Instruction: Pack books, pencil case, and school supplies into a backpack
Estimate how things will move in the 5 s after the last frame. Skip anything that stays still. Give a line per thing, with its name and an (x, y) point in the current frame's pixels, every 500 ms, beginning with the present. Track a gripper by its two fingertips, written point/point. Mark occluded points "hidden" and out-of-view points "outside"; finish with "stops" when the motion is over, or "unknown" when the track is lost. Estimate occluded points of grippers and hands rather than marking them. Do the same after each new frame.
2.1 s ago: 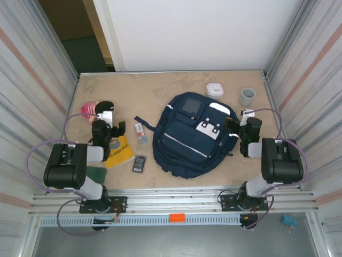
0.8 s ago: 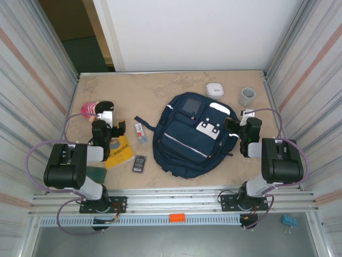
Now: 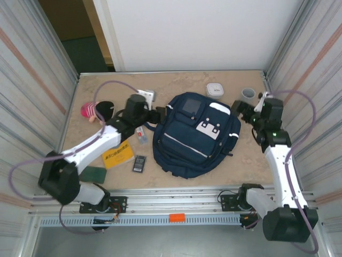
navy blue backpack: (194, 135) (194, 135) (188, 131) (181, 127) (180, 126) (180, 126) (179, 126) (179, 125) (177, 124) (174, 123) (171, 123)
clear plastic case with red label: (141, 133) (141, 133) hidden hidden (139, 137) hidden hidden (139, 137) (138, 137) (136, 137) (134, 137)
robot's left gripper: (152, 106)/(163, 108) (166, 128)/(174, 129) (160, 132)/(168, 132) (155, 131)/(165, 132) (160, 115)/(171, 123) (179, 132)/(183, 146) (183, 129)/(185, 145) (187, 130)/(187, 147) (186, 135)/(186, 136) (171, 120)/(171, 121) (168, 116)/(168, 116)
robot's right gripper: (236, 104)/(253, 111) (222, 145)/(231, 151) (211, 133)/(218, 137) (205, 122)/(212, 126) (223, 113)/(232, 117) (220, 132)/(229, 136) (217, 136)/(226, 140) (216, 137)/(226, 142) (215, 138)/(224, 143) (212, 133)/(219, 136) (207, 133)/(214, 133)

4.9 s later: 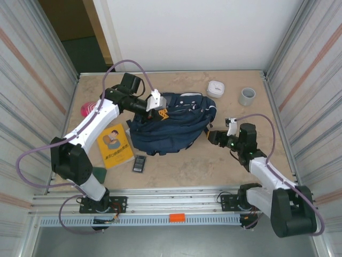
navy blue backpack: (171, 123) (171, 125) (174, 118) (178, 119) (182, 121) (185, 122) (184, 121) stops
robot's left gripper: (168, 115)/(168, 116) (169, 117)/(168, 118) (174, 109)/(174, 109) (189, 110)/(189, 110) (193, 114)/(193, 115) (193, 119)/(193, 119) (185, 110)/(191, 120) (168, 133)/(179, 139) (176, 147)/(187, 150) (179, 141)/(188, 143) (185, 143)/(185, 144)
robot's right gripper: (208, 132)/(215, 132) (207, 129)/(208, 128) (207, 130)/(207, 130) (191, 138)/(191, 138) (197, 128)/(204, 131) (200, 125)/(204, 130) (199, 125)/(200, 126) (198, 122)/(199, 122) (196, 122)/(197, 122) (194, 122)/(194, 123) (193, 124)/(194, 124)

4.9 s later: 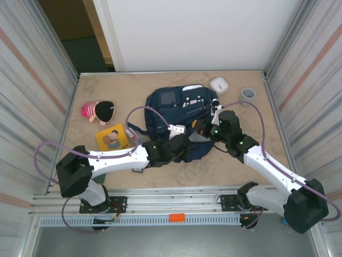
navy blue backpack: (182, 123) (183, 123) (188, 124) (190, 126) (192, 128) (194, 127) (196, 127) (198, 127) (200, 128) (202, 128) (197, 127)
robot's left gripper: (184, 144)/(184, 144) (189, 147)/(190, 147) (172, 147)/(173, 147) (160, 143)/(167, 146) (157, 144)/(163, 154) (167, 146)/(170, 154) (177, 150)/(177, 151) (182, 153)/(182, 153) (184, 153)/(184, 153) (168, 137)/(168, 137) (153, 117)/(162, 120)
robot's right gripper: (194, 124)/(194, 124) (197, 126)/(197, 126) (204, 123)/(204, 123) (205, 120)/(205, 120) (206, 117)/(207, 117) (206, 116)/(207, 116) (210, 114)/(211, 114) (214, 128)/(220, 134) (212, 140)/(214, 143) (219, 105)/(219, 105) (216, 102)/(216, 102)

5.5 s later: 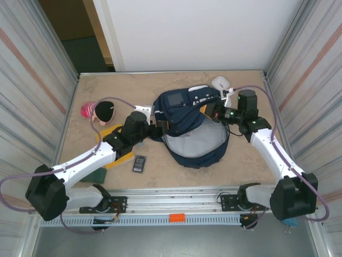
navy blue backpack: (193, 125) (191, 122) (190, 118) stops
yellow book: (115, 146) (115, 146) (115, 146) (115, 146) (117, 144) (128, 141) (133, 140) (133, 140) (132, 142) stops
clear plastic case with red label: (135, 137) (135, 137) (135, 137) (135, 137) (136, 136) (143, 130) stops
robot's left gripper: (153, 121)/(166, 122) (155, 129)/(167, 129) (157, 130)/(169, 129) (115, 137)/(126, 129) (115, 150)/(125, 141) (140, 140)/(150, 134) (117, 136)/(126, 127) (117, 154)/(123, 145) (118, 155)/(123, 146) (118, 155)/(123, 146) (120, 156)/(125, 148)
robot's right gripper: (202, 110)/(202, 110) (200, 122)/(205, 127) (208, 136)/(219, 142) (175, 129)/(185, 129) (172, 128)/(182, 128) (175, 129)/(184, 129) (155, 131)/(165, 129) (146, 134)/(155, 130) (147, 148)/(154, 144) (149, 138)/(157, 135) (150, 146)/(154, 144)

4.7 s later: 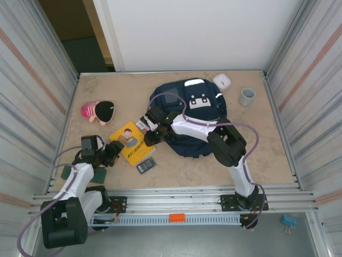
yellow book: (132, 143) (134, 142) (136, 139) (137, 135) (136, 132) (132, 133) (137, 126) (151, 117) (164, 110) (170, 112) (176, 109)
clear plastic case with red label: (145, 129) (146, 128) (149, 127) (151, 126) (152, 126) (152, 126) hidden hidden (152, 126) stops
robot's left gripper: (118, 155)/(123, 146) (124, 155)/(129, 147) (128, 146)/(134, 139) (129, 149)/(134, 141) (134, 139)/(139, 132) (133, 142)/(134, 140) (137, 137)/(138, 135) (154, 128)/(155, 126) (166, 121)/(166, 119) (171, 122)/(171, 121) (161, 126)/(166, 119)
robot's right gripper: (148, 143)/(155, 140) (151, 145)/(153, 144) (155, 143)/(157, 142) (156, 143)/(158, 142) (153, 144)/(154, 144) (152, 145)/(156, 144) (171, 119)/(178, 120) (177, 127)/(184, 136) (175, 126)/(180, 137) (176, 126)/(177, 128) (189, 121)/(189, 121)

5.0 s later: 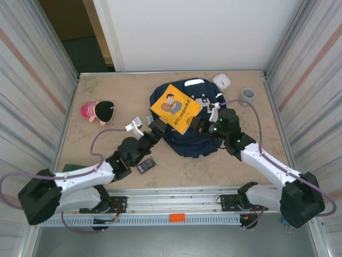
navy blue backpack: (189, 117) (189, 117) (189, 117) (189, 117) (189, 117) (189, 117) (189, 117) (189, 117) (184, 118) (178, 120) (172, 122)
yellow book: (176, 109) (176, 109) (174, 110) (172, 112) (175, 113) (195, 105) (212, 107) (229, 109) (228, 115) (223, 122) (217, 130)
clear plastic case with red label: (152, 126) (152, 126) (152, 126) (152, 126) hidden (152, 126) (152, 126) (152, 126) (147, 129) (141, 134) (134, 138)
robot's left gripper: (161, 126)/(165, 119) (154, 130)/(161, 124) (148, 123)/(154, 118) (153, 113)/(153, 112) (158, 114)/(158, 113) (162, 117)/(168, 112) (177, 111)/(190, 120) (196, 117)/(204, 131) (194, 126)/(194, 127) (184, 121)/(185, 122) (182, 106)/(182, 106)
robot's right gripper: (189, 121)/(190, 121) (193, 119)/(193, 119) (191, 123)/(191, 124) (188, 121)/(189, 125) (188, 118)/(189, 123) (206, 111)/(206, 113) (236, 108)/(236, 110) (236, 114)/(237, 116) (242, 117)/(243, 119) (245, 116)/(247, 118) (231, 131)/(232, 132)

